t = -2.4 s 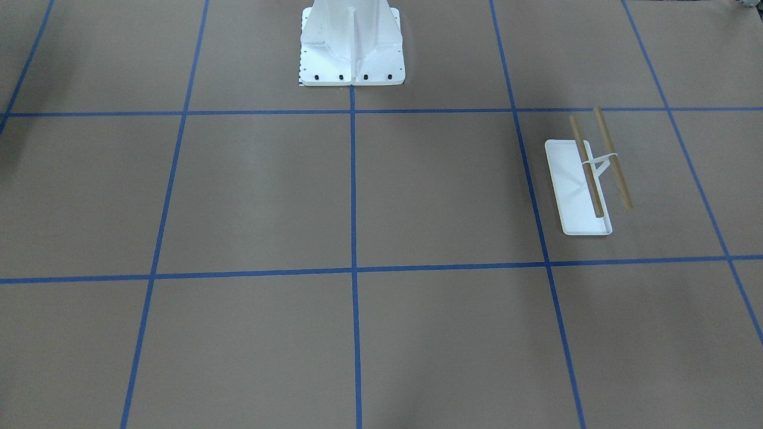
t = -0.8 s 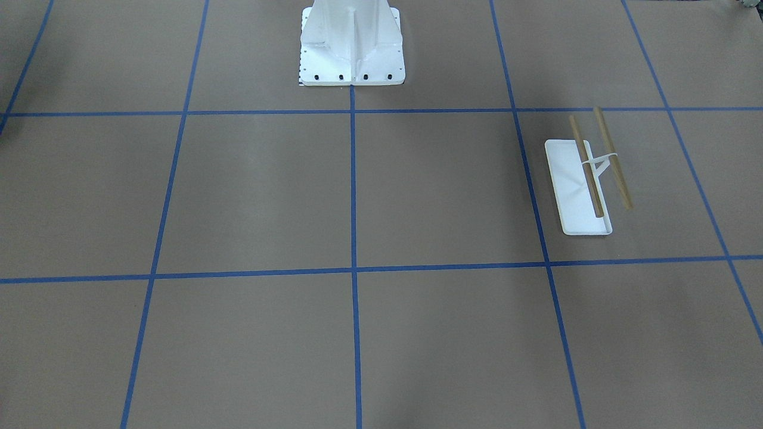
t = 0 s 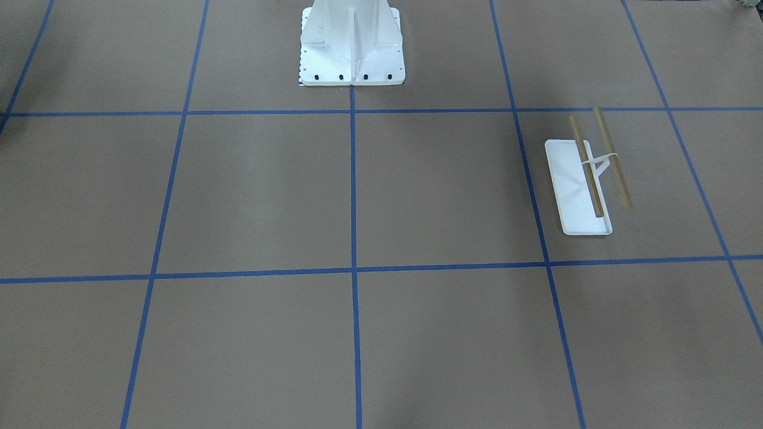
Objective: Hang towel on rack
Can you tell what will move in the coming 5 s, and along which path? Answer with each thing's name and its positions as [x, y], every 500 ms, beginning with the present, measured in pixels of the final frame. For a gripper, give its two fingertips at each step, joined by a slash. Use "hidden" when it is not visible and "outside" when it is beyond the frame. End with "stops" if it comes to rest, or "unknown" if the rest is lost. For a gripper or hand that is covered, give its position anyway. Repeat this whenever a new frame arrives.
blue and grey towel: hidden hidden [5, 117] [9, 130] [30, 156] [65, 170] [115, 174] [181, 168] [247, 162] [242, 173] [239, 175]
robot's left gripper: outside outside outside outside/[761, 242] [658, 249]/[619, 264] [531, 226]/[500, 250] [457, 200]/[431, 229] [405, 174]/[377, 203] [373, 152]/[344, 181] [351, 135]/[322, 164] [345, 131]/[315, 160]
robot's right gripper: outside outside outside outside outside [40, 152]/[39, 152] [110, 158]/[109, 158] [226, 149]/[225, 149] [243, 149]/[242, 149] stops

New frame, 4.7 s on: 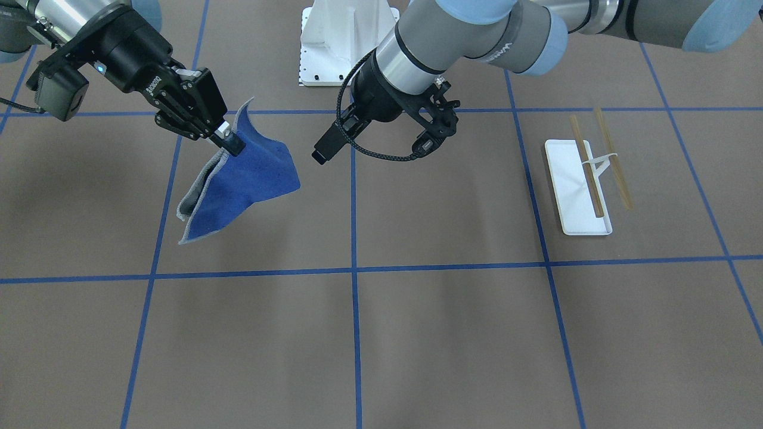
blue and grey towel: [238, 178] [239, 173] [239, 168] [240, 164] [261, 149] [283, 135] [296, 126] [297, 125] [298, 124] [296, 124] [306, 154]
robot's left gripper: [346, 132]/[316, 160] [346, 133]/[316, 162] [356, 147]/[326, 176] [363, 154]/[333, 183] [362, 155]/[331, 182] [357, 156]/[324, 182] [343, 158]/[305, 179] [330, 148]/[285, 157] [317, 139]/[273, 142] [296, 144]/[292, 144] [295, 146]/[294, 147]
robot's right gripper: [244, 152]/[243, 153] [248, 145]/[247, 146] [240, 140]/[239, 141] [241, 133]/[240, 134] [276, 113]/[275, 114] [294, 105]/[293, 106] [306, 94]/[305, 95] [309, 90]/[308, 91] [308, 89]/[308, 90] [305, 89]/[304, 90] [303, 88]/[300, 91]

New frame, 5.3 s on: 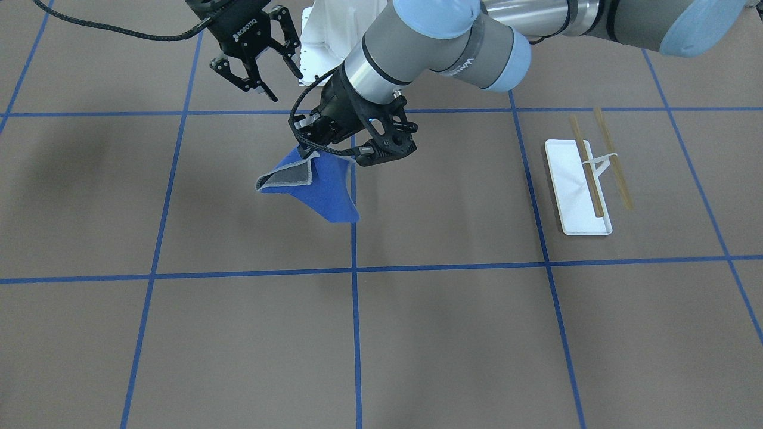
blue and grey towel: [317, 185] [373, 178] [429, 171] [492, 174] [563, 185] [584, 182] [595, 176] [599, 169] [601, 163] [597, 164] [593, 165]
robot's left gripper: [301, 155]/[300, 155] [346, 176]/[345, 177] [423, 156]/[423, 156] [524, 159]/[524, 159] [589, 172]/[589, 173] [586, 174]/[586, 175] [619, 163]/[620, 163] [634, 151]/[635, 151] [646, 151]/[646, 151] [653, 154]/[653, 154] [654, 150]/[657, 158]
robot's right gripper: [298, 81]/[280, 98] [242, 96]/[197, 126] [148, 148]/[91, 171] [72, 179]/[11, 195] [54, 189]/outside [58, 191]/outside [63, 193]/[4, 205] [66, 194]/[8, 206] [69, 194]/[10, 206] [76, 193]/[18, 206] [78, 193]/[20, 205]

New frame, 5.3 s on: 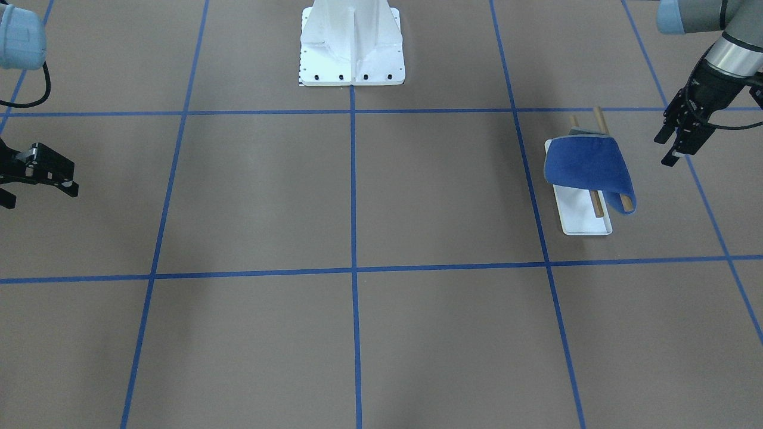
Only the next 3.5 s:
robot's left gripper: [658, 145]/[663, 165] [703, 152]/[688, 168] [757, 157]/[720, 168] outside/[755, 169] outside outside outside outside
robot's right gripper: [76, 194]/[19, 206] [38, 202]/outside outside outside outside outside outside outside

